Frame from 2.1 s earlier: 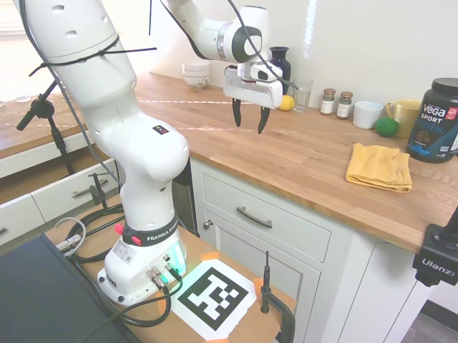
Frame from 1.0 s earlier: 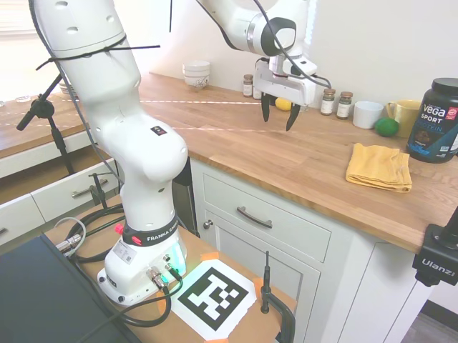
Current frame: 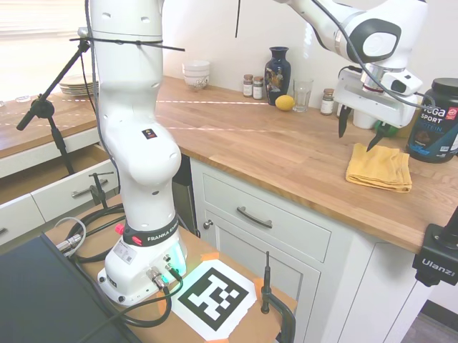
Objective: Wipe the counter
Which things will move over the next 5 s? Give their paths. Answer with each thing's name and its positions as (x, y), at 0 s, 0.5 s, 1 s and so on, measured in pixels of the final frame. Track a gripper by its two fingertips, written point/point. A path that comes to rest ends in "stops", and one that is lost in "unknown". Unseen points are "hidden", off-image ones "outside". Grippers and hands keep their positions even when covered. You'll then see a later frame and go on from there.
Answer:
yellow cloth: (379, 167) (379, 167) (379, 167) (379, 167) (379, 167) (378, 167) (378, 166) (378, 166) (358, 159) (320, 146) (289, 136)
gripper: (370, 148)/(344, 136) (398, 153)/(368, 142) (395, 162)/(366, 152) (395, 168)/(366, 159) (393, 168)/(365, 159) (386, 166)/(368, 160) (380, 164)/(372, 161) (376, 162)/(375, 162) (356, 156)/(355, 156) (319, 144)/(319, 144) (287, 132)/(287, 132)

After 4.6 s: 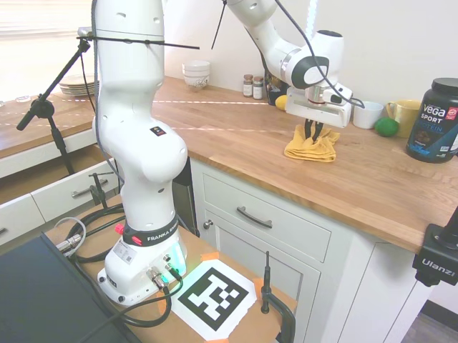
yellow cloth: (312, 144) (284, 135) (259, 128) (242, 123) (226, 120) (223, 121) (240, 122) (269, 129) (294, 136) (323, 148) (354, 161)
gripper: (313, 142)/(313, 141) (281, 130)/(280, 130) (259, 124)/(259, 124) (243, 120)/(242, 120) (225, 117)/(224, 117) (218, 116)/(218, 116) (238, 118)/(237, 118) (266, 122)/(266, 122) (291, 128)/(291, 128) (322, 142)/(321, 141) (351, 156)/(351, 156)

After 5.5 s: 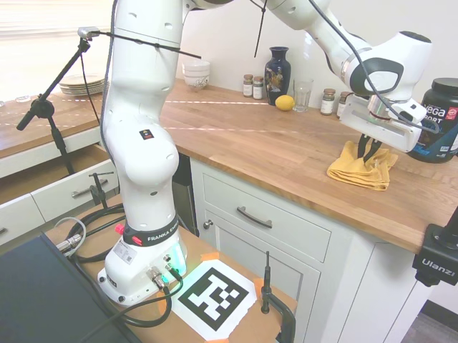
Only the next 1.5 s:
gripper: (361, 160)/(361, 160) (363, 160)/(362, 159) (365, 155)/(359, 151) (366, 153)/(347, 144)

